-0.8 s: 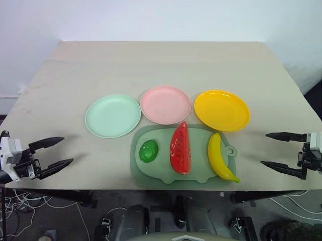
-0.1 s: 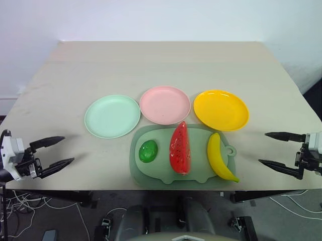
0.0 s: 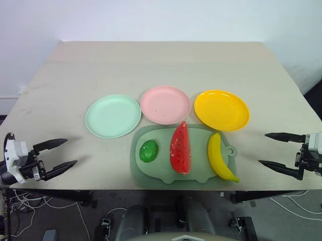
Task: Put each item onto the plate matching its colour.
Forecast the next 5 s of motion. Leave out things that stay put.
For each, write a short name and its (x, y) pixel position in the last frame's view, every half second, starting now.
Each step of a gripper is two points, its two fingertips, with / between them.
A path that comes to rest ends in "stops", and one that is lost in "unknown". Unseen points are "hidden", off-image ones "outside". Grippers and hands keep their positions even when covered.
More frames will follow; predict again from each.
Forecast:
yellow banana: (218, 158) (218, 158) (218, 158) (218, 155) (218, 145) (219, 126) (220, 112) stops
left gripper: (68, 140)/(77, 161) (79, 148)/(88, 170) (86, 144)/(95, 166) (90, 141)/(99, 163) (91, 141)/(101, 163) (93, 140)/(102, 162) (96, 139)/(104, 163) (101, 141)/(106, 166) (103, 141)/(108, 167) (105, 142)/(110, 167) (106, 142)/(111, 168)
right gripper: (265, 135)/(258, 160) (244, 132)/(238, 157) (227, 146)/(216, 163) (223, 153)/(209, 163) (224, 144)/(212, 154) (225, 123)/(212, 134) (223, 101)/(210, 113) (212, 99)/(198, 110) (193, 115)/(180, 124) (180, 136)/(166, 145) (180, 143)/(166, 156)

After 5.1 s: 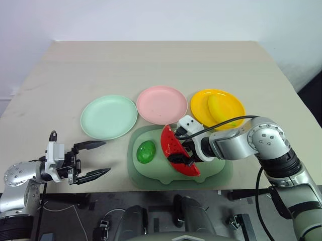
red watermelon slice: (178, 153) (178, 150) (173, 131) (169, 112) (166, 96) stops
green lime: (148, 151) (148, 151) (148, 151) (148, 151) (148, 151) (148, 151) (148, 151) (148, 151) (149, 151) (130, 134) (112, 116)
left gripper: (106, 143)/(111, 168) (108, 140)/(113, 166) (109, 138)/(114, 163) (109, 135)/(115, 161) (110, 132)/(116, 157) (120, 133)/(126, 160) (131, 138)/(139, 163) (151, 130)/(161, 151) (156, 139)/(166, 155) (135, 121)/(148, 134) (114, 103)/(130, 114)
right gripper: (180, 144)/(167, 158) (181, 140)/(169, 154) (182, 118)/(169, 130) (182, 96)/(169, 106) (195, 79)/(182, 90) (232, 114)/(231, 138) (242, 129)/(242, 158) (232, 130)/(232, 161) (226, 128)/(225, 158) (223, 124)/(221, 154) (220, 120)/(218, 150)

